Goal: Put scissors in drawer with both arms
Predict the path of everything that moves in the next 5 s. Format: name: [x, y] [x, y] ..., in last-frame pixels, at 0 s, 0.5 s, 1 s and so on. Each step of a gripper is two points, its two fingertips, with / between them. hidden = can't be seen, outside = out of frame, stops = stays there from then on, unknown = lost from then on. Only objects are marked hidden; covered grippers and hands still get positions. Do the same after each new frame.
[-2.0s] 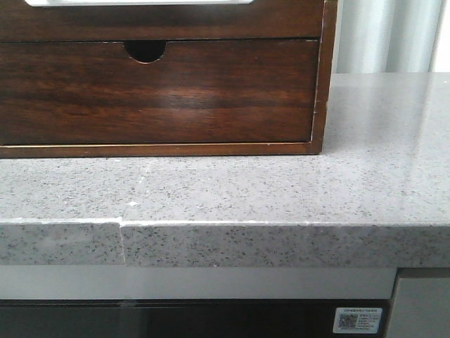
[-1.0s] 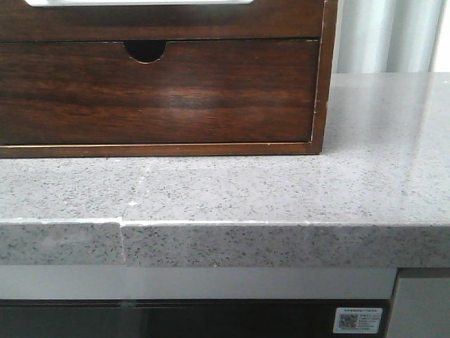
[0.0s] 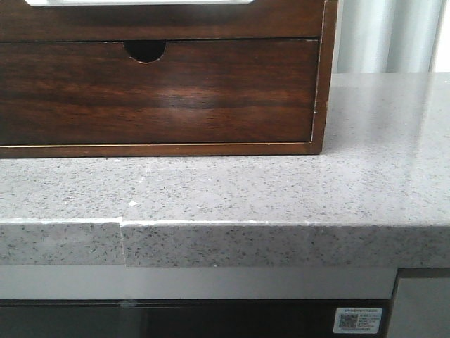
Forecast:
dark wooden drawer with white handle: [160, 19] [160, 19] [160, 19] [160, 19] [160, 19] [160, 19] [160, 19] [160, 19] [161, 19] [168, 22] [181, 28]
left gripper: outside outside outside outside outside outside outside [53, 20]/[47, 14] [79, 10]/[74, 5] outside outside

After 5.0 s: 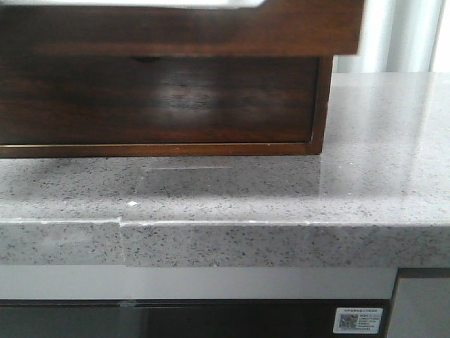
dark wooden drawer with white handle: [180, 27] [191, 38] stops

